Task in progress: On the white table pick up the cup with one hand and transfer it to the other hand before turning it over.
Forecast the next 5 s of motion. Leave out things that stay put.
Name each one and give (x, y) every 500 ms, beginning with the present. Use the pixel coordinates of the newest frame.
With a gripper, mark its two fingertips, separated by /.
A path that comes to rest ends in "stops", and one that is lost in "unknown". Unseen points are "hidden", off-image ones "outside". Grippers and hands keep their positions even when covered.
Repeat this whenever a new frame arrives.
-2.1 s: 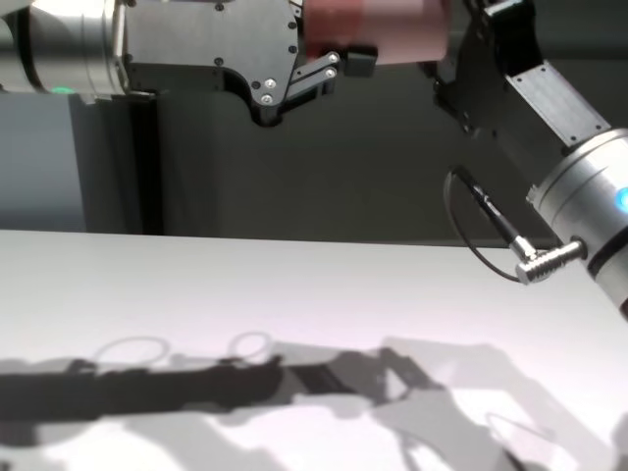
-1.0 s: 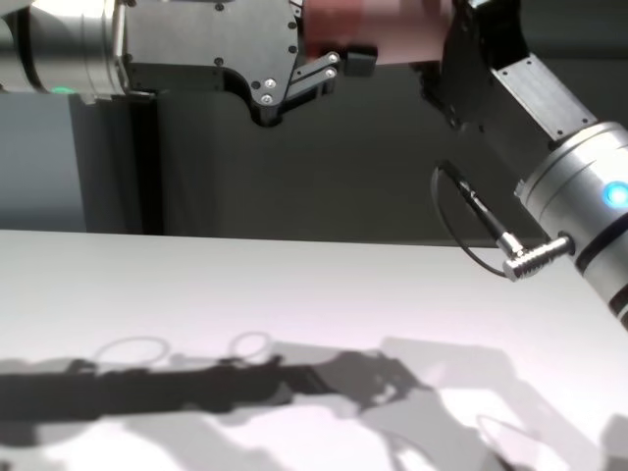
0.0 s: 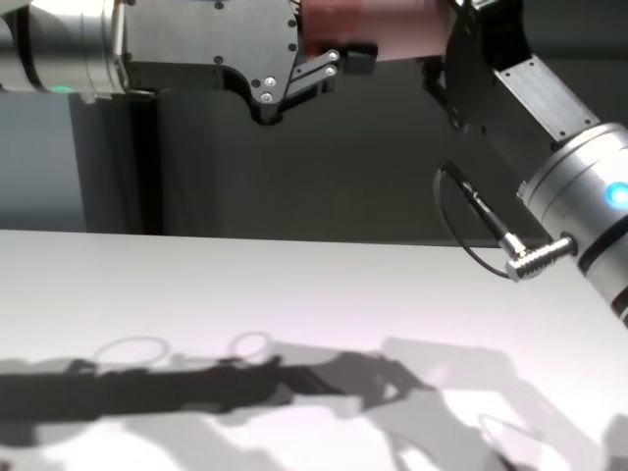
robot's left gripper: (382, 38)/(383, 45) (383, 37)/(384, 48) (388, 27)/(390, 60) (390, 9)/(394, 79) outside/(393, 93) outside/(389, 97) (355, 11)/(363, 110) (305, 13)/(320, 106) (246, 6)/(274, 92) outside/(222, 71) (118, 33)/(179, 88)

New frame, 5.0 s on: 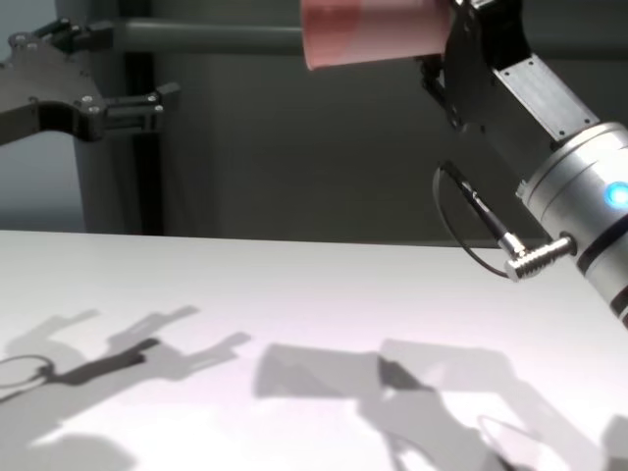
pink plastic cup: (373, 15) (373, 15) (373, 15) (373, 15) (373, 15) (375, 19) (403, 38) (455, 54) (469, 57) (453, 85) (440, 132)
robot's left gripper: (118, 33)/(179, 88) (108, 101)/(170, 146) (105, 169)/(166, 210) (103, 207)/(164, 247) (106, 218)/(166, 259) stops
robot's right gripper: outside/(417, 30) outside/(417, 30) outside/(417, 30) outside/(417, 30) outside/(417, 30) outside/(418, 34) outside/(450, 59) outside/(508, 66) outside/(524, 54) (460, 12)/(506, 51) (425, 66)/(484, 82)

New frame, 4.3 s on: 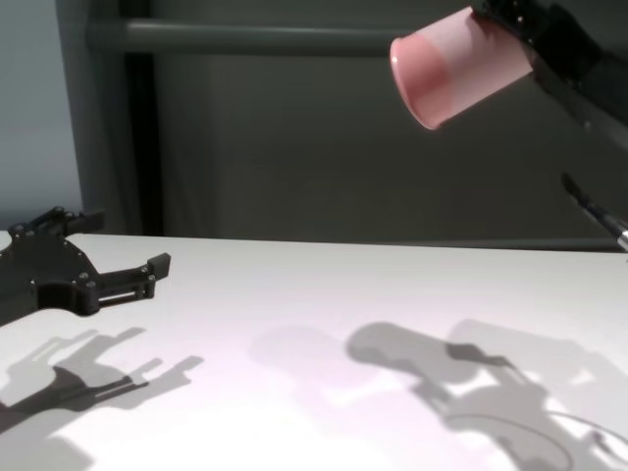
pink plastic cup: (458, 66) (445, 113) (432, 160) (420, 208) (409, 259) (398, 310) (400, 325) (402, 335) stops
robot's right gripper: outside/(516, 49) (436, 42)/(491, 66) (415, 103)/(475, 110) (395, 166)/(456, 163) (375, 225)/(434, 215) (369, 270)/(426, 257) (370, 291)/(427, 278) (370, 296)/(429, 284) (365, 297)/(434, 282) (361, 297)/(438, 280) (364, 289)/(441, 274)

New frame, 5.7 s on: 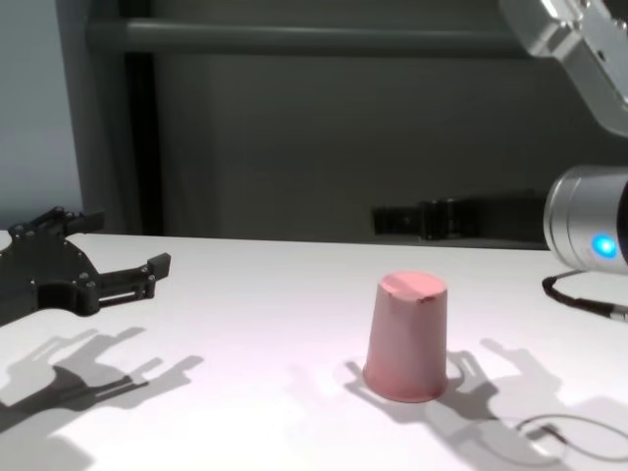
robot's right gripper: (379, 213)/(459, 205) (414, 151)/(494, 146) (468, 144)/(547, 136) (496, 184)/(572, 174) (504, 242)/(579, 228) (507, 287)/(583, 271) (505, 300)/(581, 284) (505, 297)/(580, 281) stops

